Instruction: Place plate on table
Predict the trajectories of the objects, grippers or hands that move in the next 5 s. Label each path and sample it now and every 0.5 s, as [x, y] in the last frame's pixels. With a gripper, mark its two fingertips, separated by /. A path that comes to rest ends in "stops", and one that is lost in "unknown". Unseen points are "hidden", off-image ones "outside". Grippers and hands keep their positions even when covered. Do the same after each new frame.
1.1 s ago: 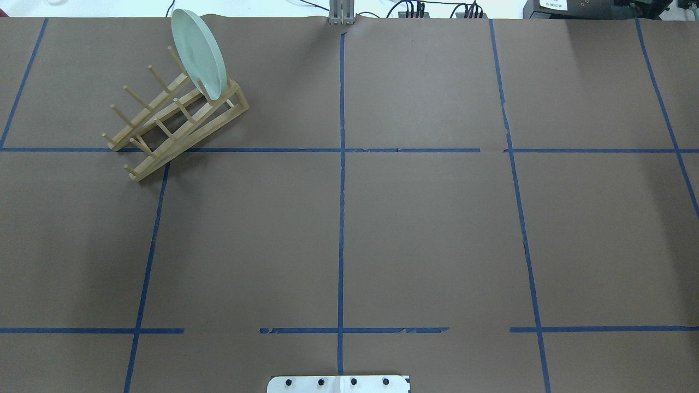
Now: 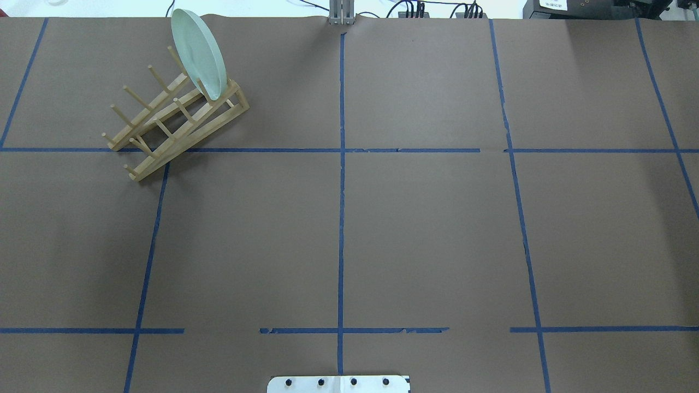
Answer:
pale green plate: [199, 55] [199, 55] [199, 55] [199, 55] [202, 55] [205, 46] [192, 17] [231, 131] [245, 212] [248, 239] [248, 243]
robot's left gripper: outside [16, 76]/[51, 56] [152, 38]/outside [192, 41]/outside [205, 41]/[213, 14] [205, 2]/outside outside [252, 102]/[254, 101] [282, 201]/[284, 200] [286, 232]/[289, 232] [250, 175]/[292, 172]

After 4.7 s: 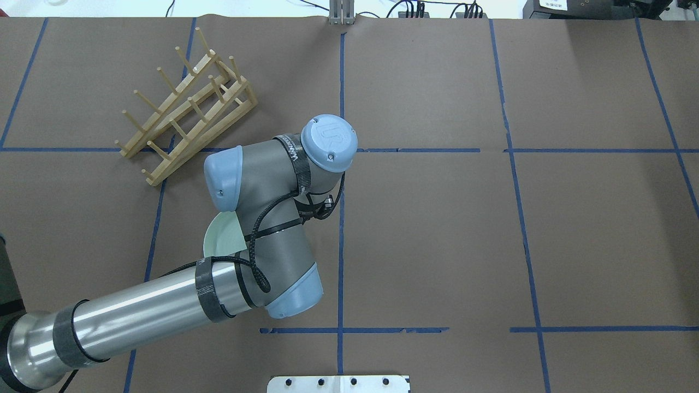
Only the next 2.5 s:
robot's left gripper: [280, 224]/[297, 223] [209, 123]/[260, 120] outside/[58, 29] outside outside outside

